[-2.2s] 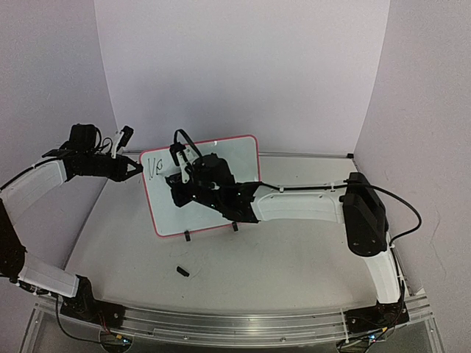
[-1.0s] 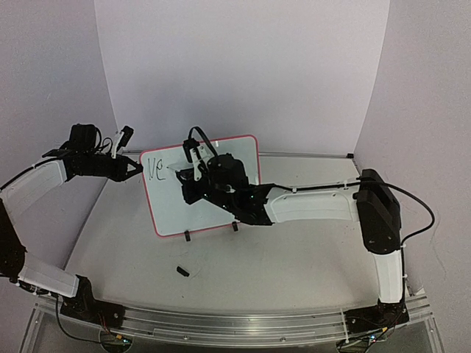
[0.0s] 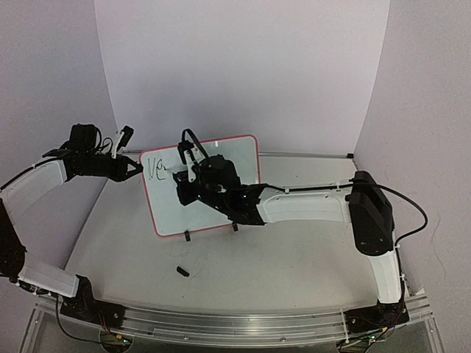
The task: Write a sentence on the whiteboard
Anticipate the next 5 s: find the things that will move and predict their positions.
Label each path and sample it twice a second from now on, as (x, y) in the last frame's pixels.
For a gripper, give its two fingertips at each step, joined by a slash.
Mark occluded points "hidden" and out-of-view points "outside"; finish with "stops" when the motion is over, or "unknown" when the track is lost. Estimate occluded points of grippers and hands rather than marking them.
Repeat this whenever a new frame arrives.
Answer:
white marker: (174, 174) (175, 182) (175, 178) (176, 174) (177, 175) (180, 179) (180, 177) (182, 171) (193, 167) (205, 163) (202, 166)
right gripper: (174, 174)/(172, 176) (174, 181)/(173, 184) (175, 178)/(174, 180) (176, 173)/(174, 176) (177, 174)/(175, 177) (180, 178)/(177, 181) (180, 176)/(178, 179) (182, 170)/(180, 173) (192, 165)/(191, 169) (203, 161)/(202, 164) (201, 164)/(200, 167)

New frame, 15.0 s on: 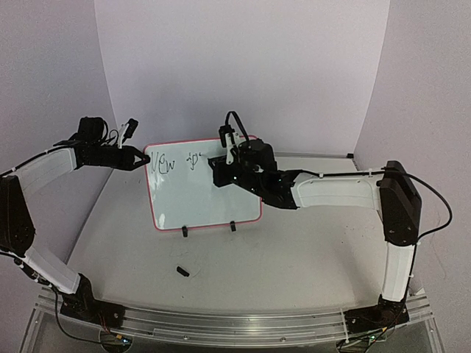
white marker: (210, 160) (211, 161) (213, 162) (216, 158) (214, 161) (212, 165) (208, 173) (208, 173) (214, 165) (219, 159) (219, 161)
right gripper: (209, 158)/(208, 162) (210, 159)/(209, 163) (212, 161)/(210, 164) (215, 157)/(213, 161) (214, 160)/(212, 163) (211, 164)/(210, 167) (207, 171)/(205, 175) (207, 171)/(206, 175) (213, 163)/(211, 167) (219, 157)/(217, 161) (219, 159)/(217, 163)

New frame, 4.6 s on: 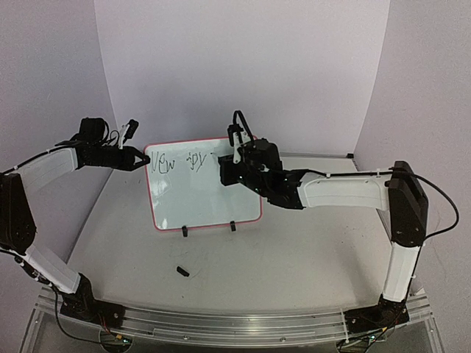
white marker: (219, 158) (219, 161) (219, 164) (219, 167) (220, 169) (220, 171) (231, 155) (246, 167) (255, 171) (252, 175) (239, 166)
right gripper: (219, 157)/(217, 160) (219, 160)/(217, 163) (219, 163)/(217, 166) (219, 165)/(217, 169) (219, 167)/(217, 171) (219, 169)/(217, 172) (230, 153)/(229, 157) (245, 166)/(244, 170) (253, 169)/(252, 173) (250, 173)/(249, 177) (238, 164)/(237, 169)

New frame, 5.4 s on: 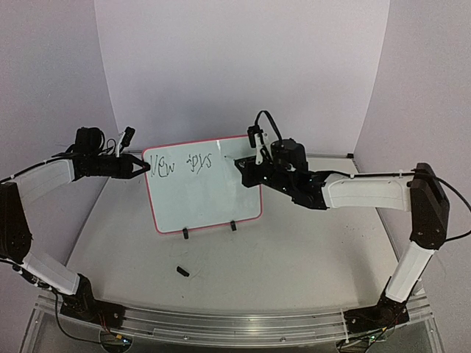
white marker: (236, 161) (238, 159) (236, 158) (232, 158) (232, 158) (233, 159) (234, 159) (233, 155) (230, 151) (231, 156) (234, 161)
right gripper: (235, 160)/(234, 163) (236, 157)/(235, 161) (235, 156)/(234, 160) (231, 156)/(230, 160) (231, 157)/(230, 160) (232, 157)/(230, 161) (233, 157)/(232, 161) (232, 154)/(230, 158) (229, 150)/(228, 153) (231, 155)/(229, 158) (233, 160)/(232, 163)

